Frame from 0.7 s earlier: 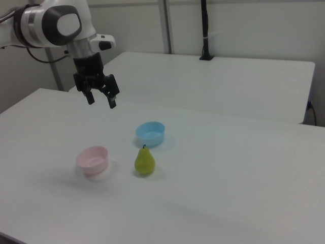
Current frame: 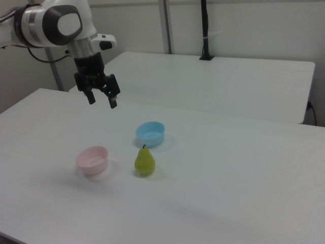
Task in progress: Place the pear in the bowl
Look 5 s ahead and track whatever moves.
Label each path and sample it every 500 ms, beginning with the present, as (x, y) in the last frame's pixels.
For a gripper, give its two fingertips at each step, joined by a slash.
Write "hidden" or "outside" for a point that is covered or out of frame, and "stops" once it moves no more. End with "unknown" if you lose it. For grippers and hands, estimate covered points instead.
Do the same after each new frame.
green pear: (145, 162) (145, 162) (145, 162) (145, 162) (145, 162) (142, 151) (138, 137) (134, 123) (106, 116) (86, 126) (84, 140)
gripper: (114, 106)/(94, 103) (125, 105)/(104, 102) (143, 117)/(121, 114) (151, 141)/(128, 138) (154, 157)/(133, 154) (151, 160)/(137, 159) (149, 146)/(135, 145) (143, 122)/(128, 122) (113, 114)/(100, 113) (90, 124)/(78, 123) (91, 142)/(79, 141)

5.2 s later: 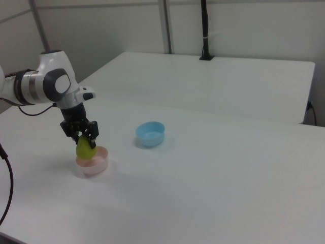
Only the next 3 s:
green pear: (86, 147) (89, 151) (92, 153) stops
gripper: (94, 146)/(81, 145) (96, 150)/(84, 149) (100, 151)/(86, 149) (100, 142)/(81, 140) (100, 117)/(81, 115) (107, 106)/(89, 102) (110, 106)/(91, 102)

